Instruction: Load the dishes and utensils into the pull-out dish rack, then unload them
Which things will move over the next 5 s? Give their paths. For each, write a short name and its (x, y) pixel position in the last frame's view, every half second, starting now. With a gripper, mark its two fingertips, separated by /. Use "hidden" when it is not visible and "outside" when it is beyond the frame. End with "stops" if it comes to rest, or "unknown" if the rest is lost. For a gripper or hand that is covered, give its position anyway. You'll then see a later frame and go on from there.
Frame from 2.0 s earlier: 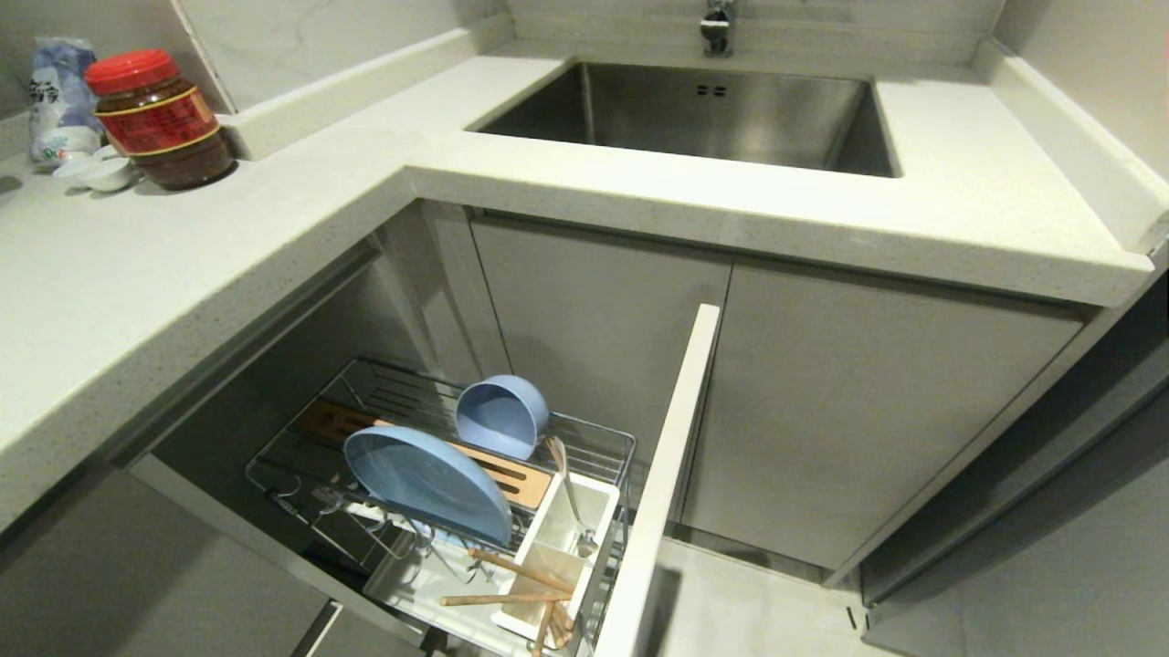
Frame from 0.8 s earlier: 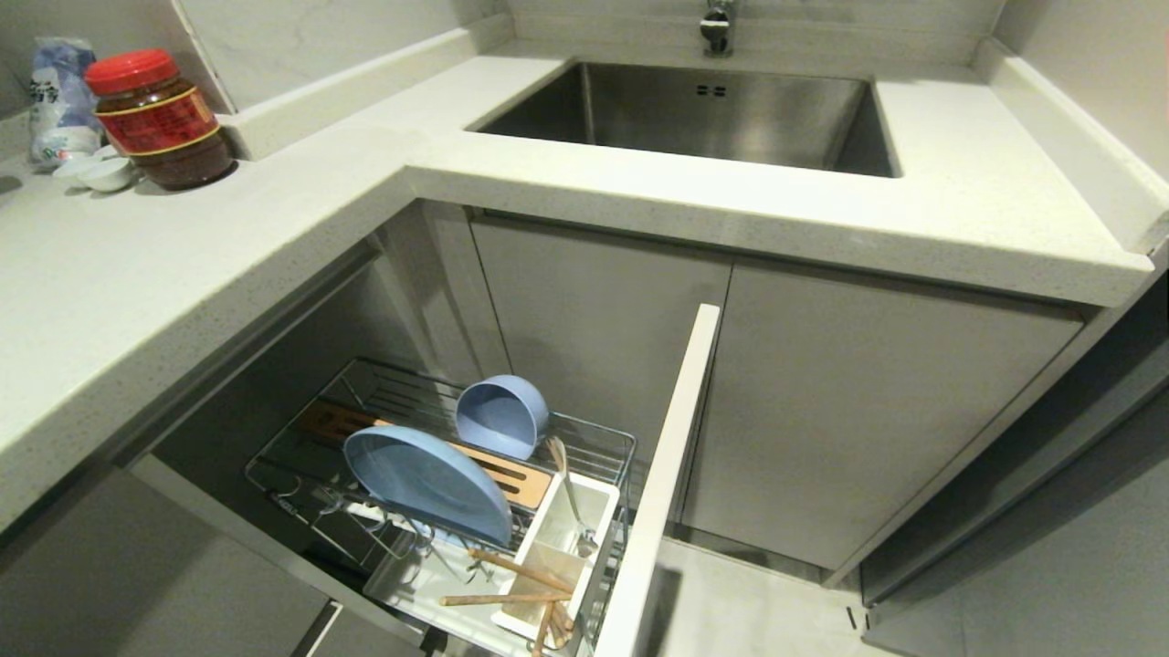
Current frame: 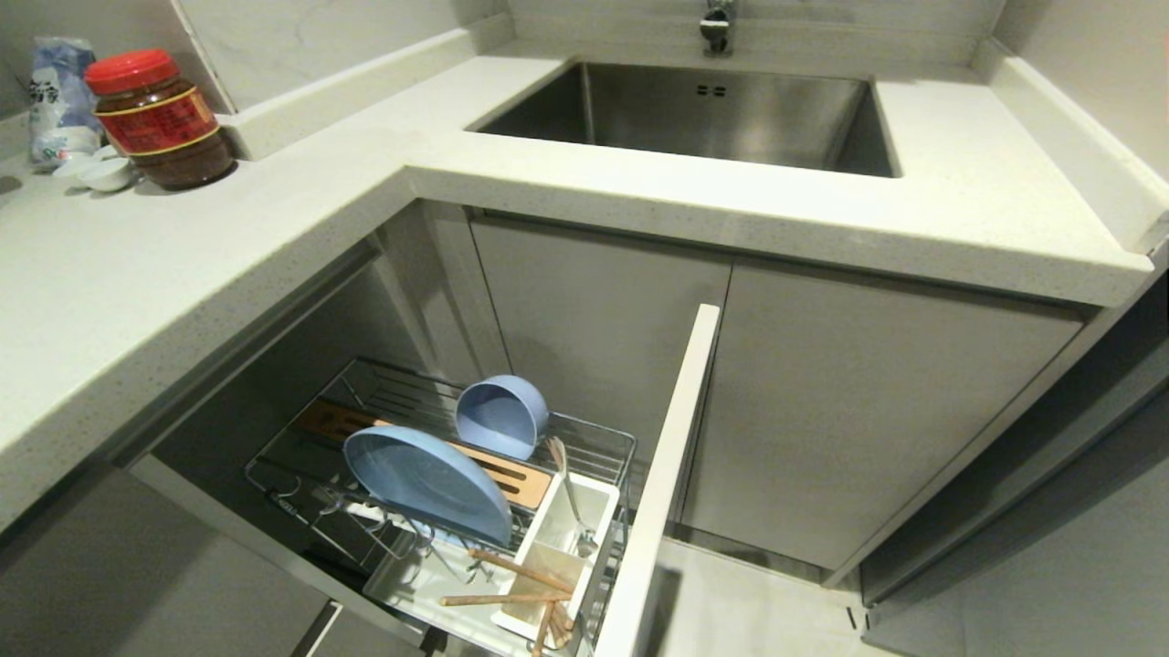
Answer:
blue plate: (427, 487) (427, 487) (427, 487) (427, 487) (427, 487) (427, 487) (427, 487) (427, 487) (427, 487) (425, 477) (420, 460)
robot's left gripper: outside outside outside (137, 165)/(139, 164) (351, 347)/(353, 346) (377, 426)/(448, 399) (383, 466)/(477, 426) (392, 486)/(488, 444) (415, 478)/(477, 451) (444, 466)/(461, 459) (443, 454)/(461, 446)

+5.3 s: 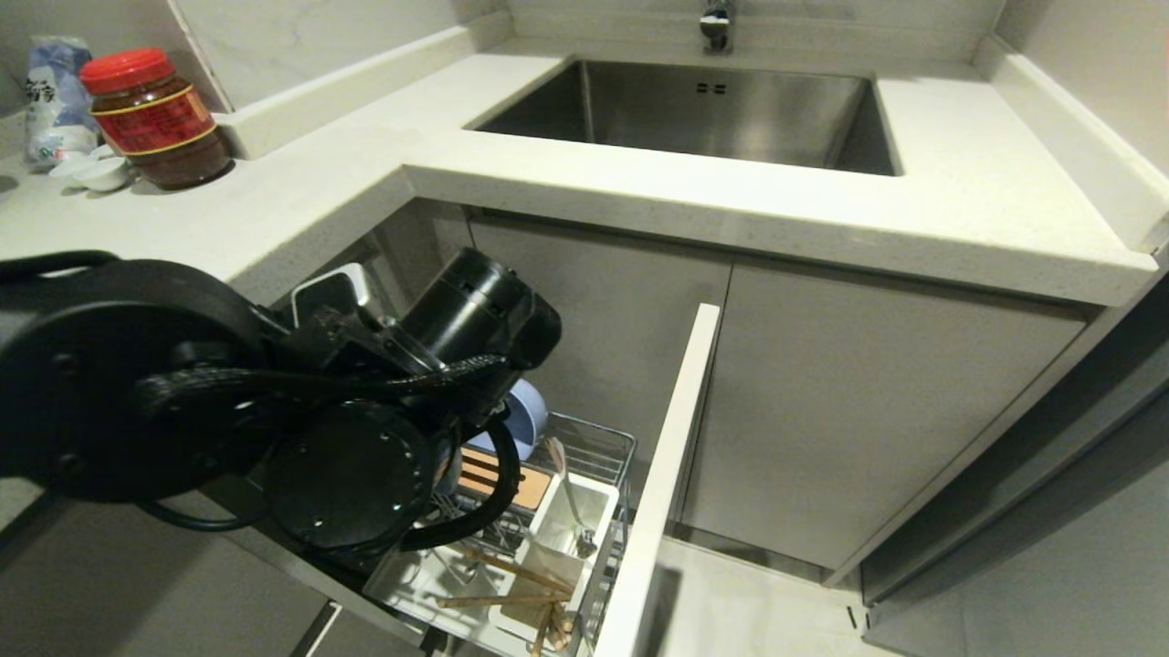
blue plate: (417, 449) (342, 368) (185, 252) (80, 175) hidden hidden hidden hidden hidden (2, 268) (3, 276)
robot's left gripper: (428, 410)/(443, 403) (399, 359)/(417, 350) (228, 220)/(246, 207) outside outside outside outside outside outside outside outside

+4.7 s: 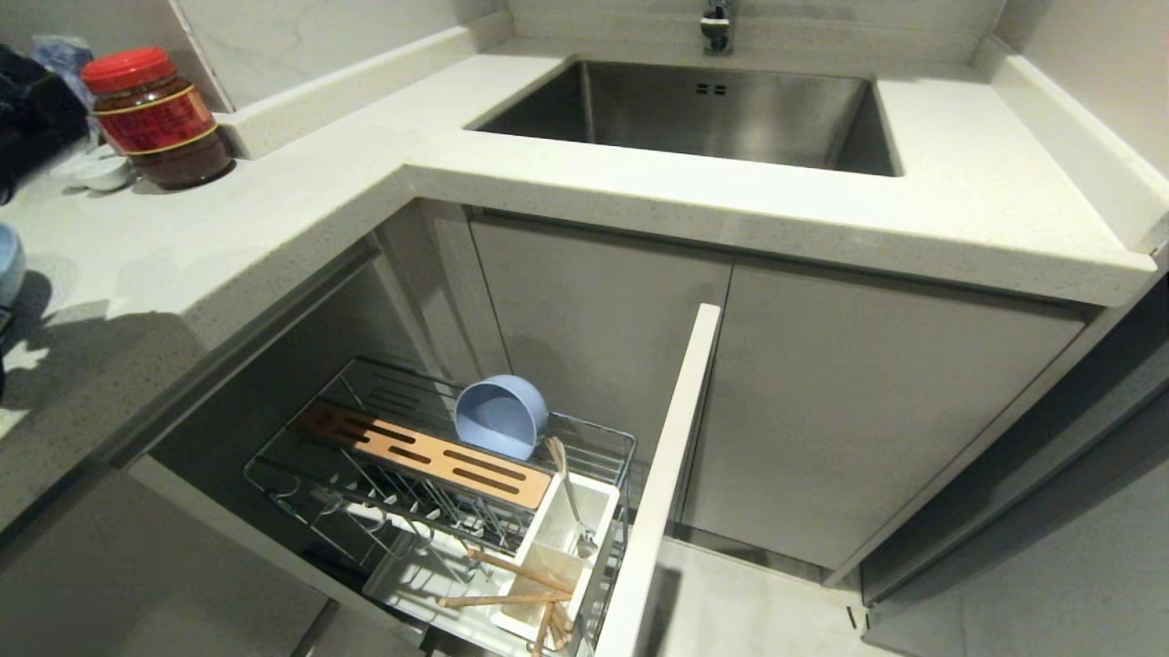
small blue bowl: (500, 418) (500, 418) (500, 418) (500, 418) (500, 418) (500, 418) (500, 418) (500, 418) (491, 408) (477, 387) (462, 362)
robot's left gripper: outside outside outside (169, 128)/(171, 126) (384, 285)/(386, 283) (446, 368)/(475, 351) (475, 409)/(531, 376) (493, 404)/(555, 367) (513, 394)/(541, 378) (531, 389)/(533, 388) (517, 350)/(519, 349)

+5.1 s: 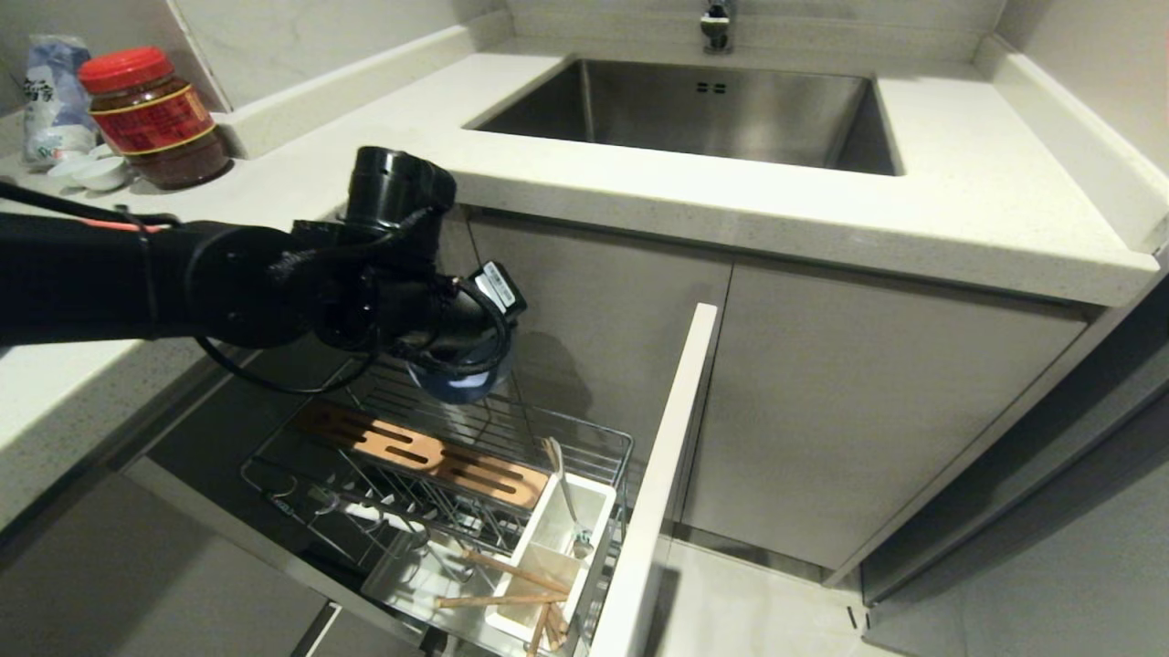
small blue bowl: (458, 356) (312, 218) hidden hidden hidden hidden hidden hidden hidden hidden hidden
robot's left gripper: (509, 329)/(511, 328) (422, 209)/(424, 207) outside outside outside outside outside outside outside outside outside

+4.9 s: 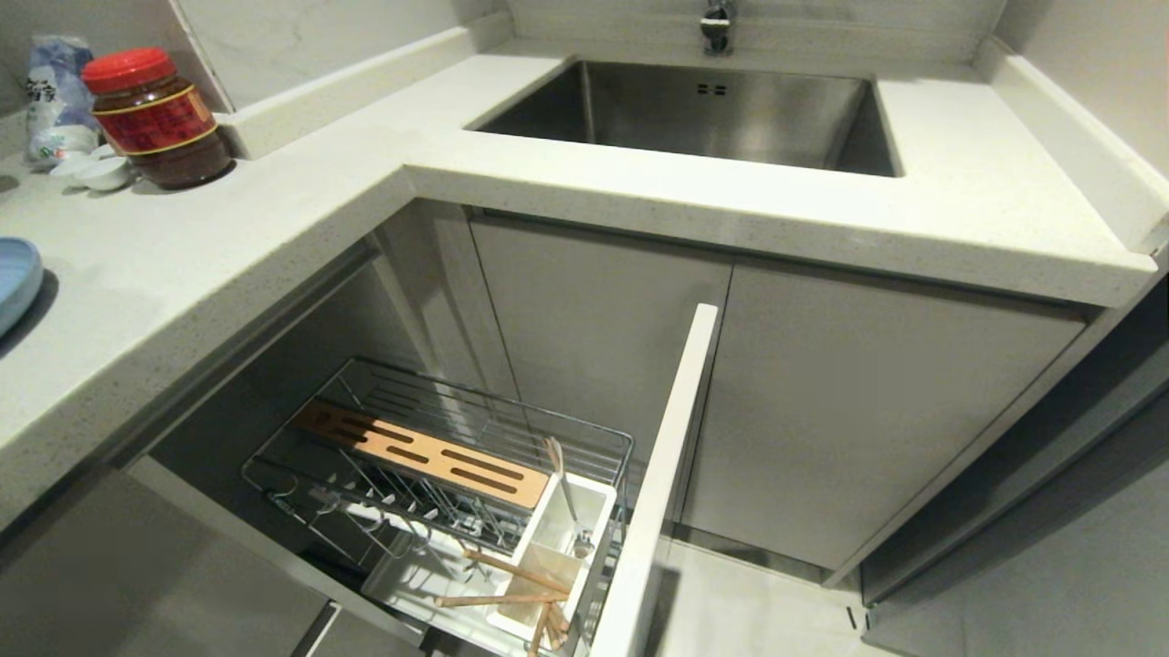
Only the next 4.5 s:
robot's left gripper: outside outside (163, 148)/(165, 146) (373, 351)/(375, 351) (435, 434)/(458, 442) (460, 419)/(514, 470) (495, 438)/(539, 502) (528, 437)/(572, 490) (547, 430)/(592, 473) (554, 439)/(590, 473)

